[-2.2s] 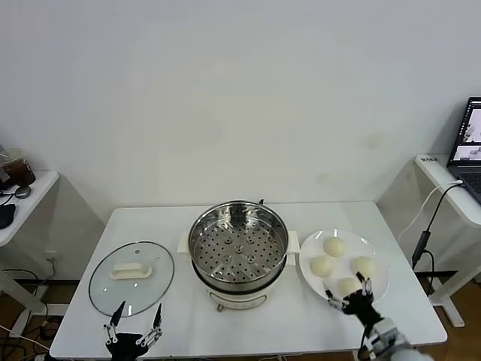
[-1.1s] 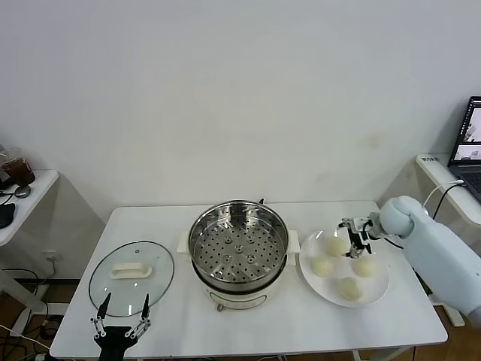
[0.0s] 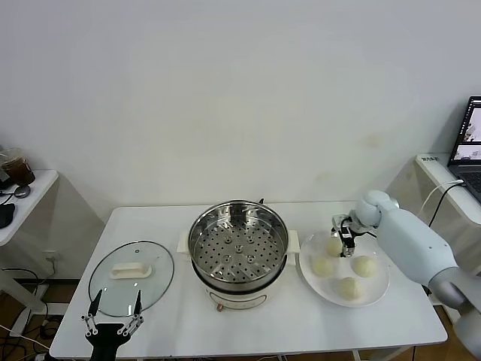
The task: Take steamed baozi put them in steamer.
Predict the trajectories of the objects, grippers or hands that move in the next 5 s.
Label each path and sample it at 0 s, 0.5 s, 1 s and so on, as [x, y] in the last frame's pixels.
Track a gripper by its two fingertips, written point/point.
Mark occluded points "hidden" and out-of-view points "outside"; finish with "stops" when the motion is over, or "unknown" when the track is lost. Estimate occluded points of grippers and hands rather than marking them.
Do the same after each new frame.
white steamed baozi: [334, 247] [334, 244] [326, 211] [277, 209] [239, 217] [236, 223] stops
robot's left gripper: [101, 290]/[139, 291] [101, 290]/[139, 290] [102, 287]/[140, 288] [97, 288]/[135, 289] [92, 289]/[131, 289] [91, 289]/[130, 289] [91, 288]/[130, 288] [91, 281]/[131, 282] [88, 279]/[127, 280] [80, 282]/[120, 282] [76, 282]/[116, 282]
robot's right gripper: [331, 235]/[338, 257] [332, 238]/[337, 253] [324, 205]/[330, 221] [261, 187]/[273, 204] [225, 220]/[244, 229] [227, 222]/[246, 227] [224, 219]/[249, 225] [247, 201]/[271, 219] [318, 223]/[332, 249] [330, 246]/[340, 272] [320, 253]/[330, 278]

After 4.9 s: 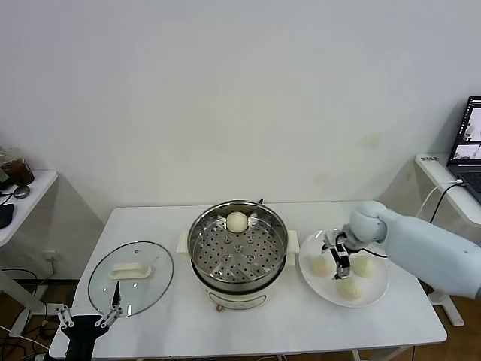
white steamed baozi: [322, 265] [322, 265] [321, 257] [314, 224] [262, 213] [221, 230] [209, 240] stops
robot's left gripper: [76, 282]/[117, 282] [74, 282]/[115, 282] [73, 281]/[114, 281] [79, 273]/[119, 274] [81, 272]/[121, 274] [75, 270]/[116, 272] [71, 270]/[112, 270] [70, 267]/[111, 268] [74, 268]/[114, 270] [69, 273]/[110, 274] [62, 276]/[103, 276]
robot's right gripper: [322, 254]/[332, 279] [318, 256]/[326, 277] [319, 256]/[324, 270] [316, 210]/[320, 225] [258, 208]/[261, 225] [220, 225]/[222, 241] [209, 233]/[211, 250] [228, 217]/[232, 244] [308, 223]/[320, 251] [347, 258]/[359, 286] [346, 271]/[358, 298]

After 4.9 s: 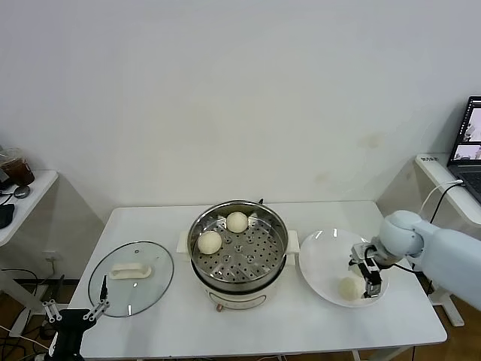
white steamed baozi: [349, 288] [348, 286] [349, 276] [329, 234] [298, 223] [269, 243] [240, 262] [233, 266] stops
robot's left gripper: [62, 276]/[104, 276] [61, 276]/[103, 276] [60, 275]/[102, 275] [61, 272]/[103, 272] [60, 272]/[101, 272] [54, 274]/[96, 273] [51, 275]/[94, 273] [51, 272]/[94, 271] [59, 268]/[100, 268] stops
robot's right gripper: [348, 270]/[360, 297] [342, 275]/[351, 297] [346, 276]/[350, 289] [333, 225]/[338, 238] [267, 211]/[278, 224] [229, 250]/[244, 256] [225, 268]/[243, 271] [227, 243]/[257, 251] [299, 212]/[318, 236] [357, 237]/[370, 263] [366, 248]/[376, 273]

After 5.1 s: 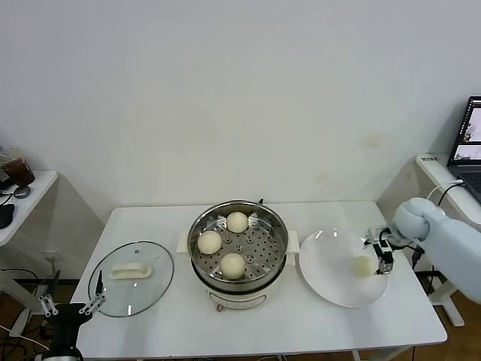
white steamed baozi: [364, 266] [364, 266] [365, 262] [340, 231] [291, 218] [258, 231] [257, 240] [257, 243] stops
robot's left gripper: [58, 271]/[100, 271] [57, 271]/[99, 271] [56, 271]/[98, 271] [64, 265]/[105, 266] [66, 263]/[107, 264] [62, 263]/[104, 264] [62, 263]/[103, 264] [62, 262]/[104, 262] [63, 262]/[104, 263] [73, 261]/[113, 262] [81, 251]/[117, 260]
robot's right gripper: [364, 249]/[374, 274] [358, 254]/[366, 275] [362, 257]/[366, 269] [348, 227]/[353, 241] [278, 202]/[284, 217] [256, 224]/[259, 239] [257, 233]/[261, 251] [257, 217]/[263, 243] [261, 197]/[257, 227] [287, 173]/[265, 198] [368, 226]/[336, 235]

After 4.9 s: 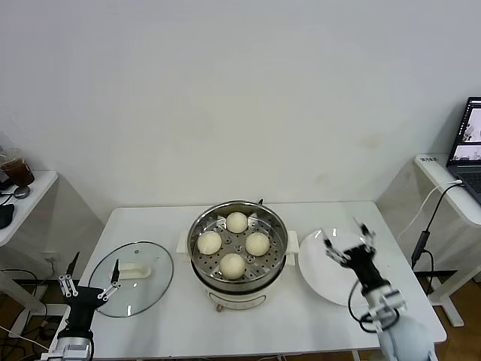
glass lid with cream handle: [132, 278] [132, 278] [132, 278] [132, 278] [130, 278] [120, 276] [103, 263] [134, 242] [194, 233] [223, 236] [232, 239]
robot's left gripper: [78, 254]/[117, 260] [108, 254]/[124, 272] [121, 259]/[125, 277] [124, 251]/[125, 269] [124, 250]/[125, 261] [120, 254]/[120, 256] [93, 242]/[94, 244] [114, 211]/[116, 214] [185, 199]/[186, 202] [218, 205]/[218, 207] [229, 210]/[229, 213]
robot's right gripper: [354, 212]/[323, 224] [402, 264]/[367, 267] [409, 281]/[373, 282] [409, 286]/[372, 287] [403, 289]/[367, 289] [398, 289]/[363, 291] [391, 287]/[357, 290] [379, 287]/[345, 292] [370, 289]/[338, 294] [367, 291]/[335, 297] [363, 292]/[332, 298]

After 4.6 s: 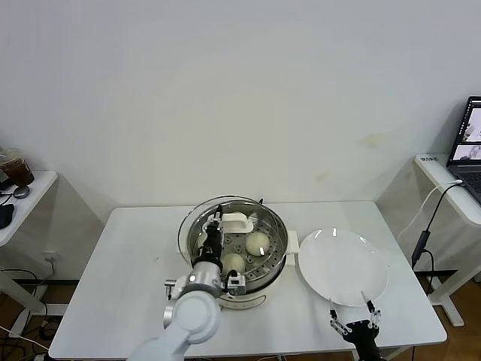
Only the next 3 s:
glass lid with cream handle: [227, 238] [233, 240] [238, 241] stops
robot's left gripper: [220, 206]/[221, 209] [230, 211]/[230, 213] [233, 212]/[234, 215] [233, 212]/[233, 214] [231, 209]/[232, 217] [216, 217]/[236, 238] [154, 265]/[191, 274]
robot's right gripper: [366, 291]/[334, 297] [363, 292]/[332, 299] [362, 293]/[331, 299] [362, 293]/[331, 300] [361, 293]/[331, 300] [359, 293]/[329, 300] [350, 298]/[319, 307]

